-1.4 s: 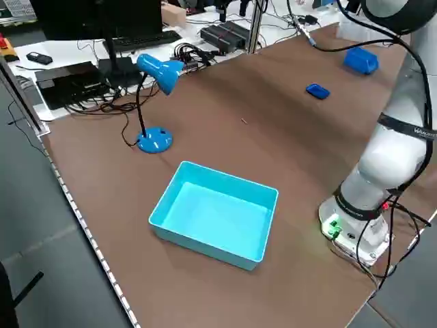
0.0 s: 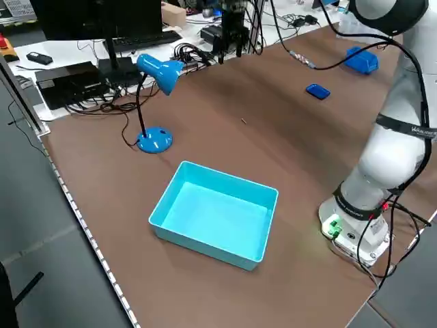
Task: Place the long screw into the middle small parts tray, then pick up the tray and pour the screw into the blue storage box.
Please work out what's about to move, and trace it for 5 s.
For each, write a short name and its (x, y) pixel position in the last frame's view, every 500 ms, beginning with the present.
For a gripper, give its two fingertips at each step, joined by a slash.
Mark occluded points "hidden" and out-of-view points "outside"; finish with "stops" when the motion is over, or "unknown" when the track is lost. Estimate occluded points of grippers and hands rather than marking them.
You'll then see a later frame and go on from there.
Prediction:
left gripper: (221, 64)/(239, 57) (225, 83)/(242, 76) (229, 102)/(245, 94) (232, 114)/(247, 105) (234, 119)/(249, 111) (236, 124)/(250, 116) (238, 125)/(249, 118) (239, 126)/(249, 121) (240, 126)/(247, 121) (242, 125)/(245, 122) (244, 120)/(246, 118)

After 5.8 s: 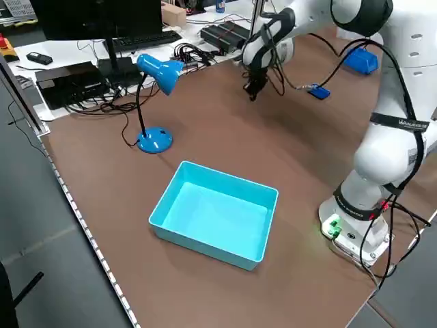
long metal screw: (253, 98) (274, 88) (295, 77) (306, 75) (309, 80) (312, 85) (315, 88) stops
left gripper: (252, 101)/(254, 99) (273, 90)/(275, 88) (294, 79)/(296, 77) (304, 77)/(306, 76) (308, 82)/(310, 81) (311, 87)/(313, 86) (306, 78)/(311, 73) (291, 59)/(301, 51) (271, 41)/(284, 34) (260, 31)/(276, 24) (248, 22)/(267, 14)

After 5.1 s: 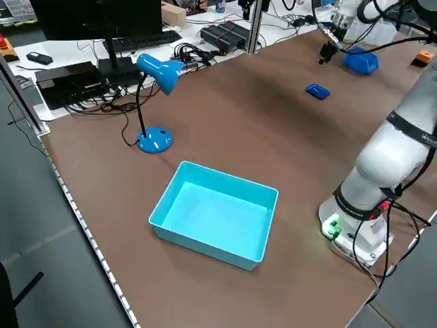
small blue parts tray: (318, 91) (318, 91) (318, 91) (318, 91) (318, 90) (319, 90) (318, 91) (317, 91) (316, 89) (316, 86) (317, 79)
left gripper: (246, 20)/(265, 12) (244, 22)/(264, 15) (242, 25)/(262, 19) (241, 27)/(261, 21) stops
right gripper: (321, 64)/(326, 61) (321, 74)/(326, 72) (320, 85)/(325, 83) (321, 91)/(325, 89) (322, 91)/(325, 90) (322, 92)/(324, 90) (322, 92)/(324, 90) (322, 92)/(324, 90) (322, 89)/(324, 88) (322, 85)/(324, 84) (323, 78)/(325, 77)

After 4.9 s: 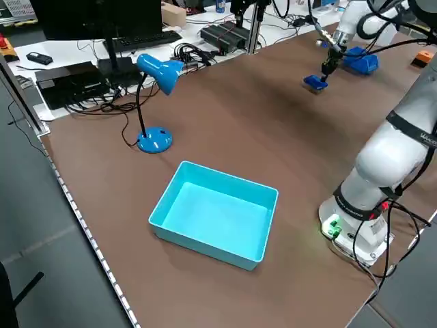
small blue parts tray: (315, 83) (321, 62) (327, 42) (338, 34) (349, 34) (360, 37) (366, 38) (371, 38) stops
right gripper: (322, 82)/(324, 81) (328, 62)/(330, 60) (335, 42)/(337, 40) (345, 33)/(347, 32) (355, 33)/(358, 32) (365, 35)/(367, 34) (371, 36)/(373, 35) (375, 36)/(377, 35) stops

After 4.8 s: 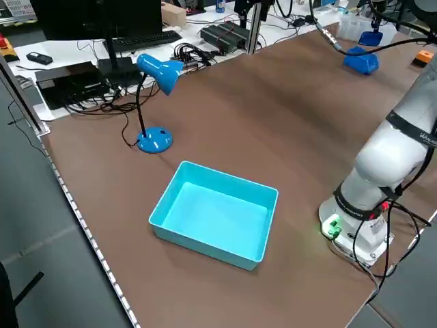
small blue parts tray: (371, 38) (371, 39) (371, 39) (372, 40) (372, 40) (373, 41) (373, 42) (372, 44) (370, 46) (370, 41) (362, 41)
right gripper: (375, 34)/(377, 33) (375, 34)/(377, 33) (375, 34)/(377, 34) (374, 35)/(376, 34) (374, 35)/(376, 35) (373, 36)/(375, 35) (372, 37)/(374, 36) (370, 40)/(372, 39) (368, 43)/(370, 42) (368, 38)/(370, 37) (362, 37)/(364, 37)

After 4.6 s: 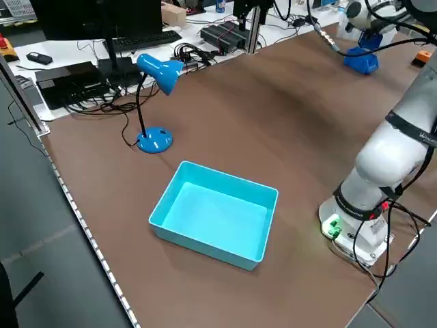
small blue parts tray: (370, 40) (359, 41) (349, 41) (338, 44) (326, 62) (313, 79) (309, 86) stops
left gripper: (242, 31)/(262, 25) (240, 28)/(260, 21) (238, 25)/(258, 18) (237, 22)/(256, 16) (235, 21)/(254, 15) stops
right gripper: (368, 37)/(370, 36) (360, 37)/(362, 37) (352, 38)/(354, 37) (343, 42)/(345, 41) (332, 59)/(334, 58) (321, 77)/(323, 76) (316, 83)/(319, 81) (315, 82)/(321, 79) (314, 81)/(322, 78) outside outside

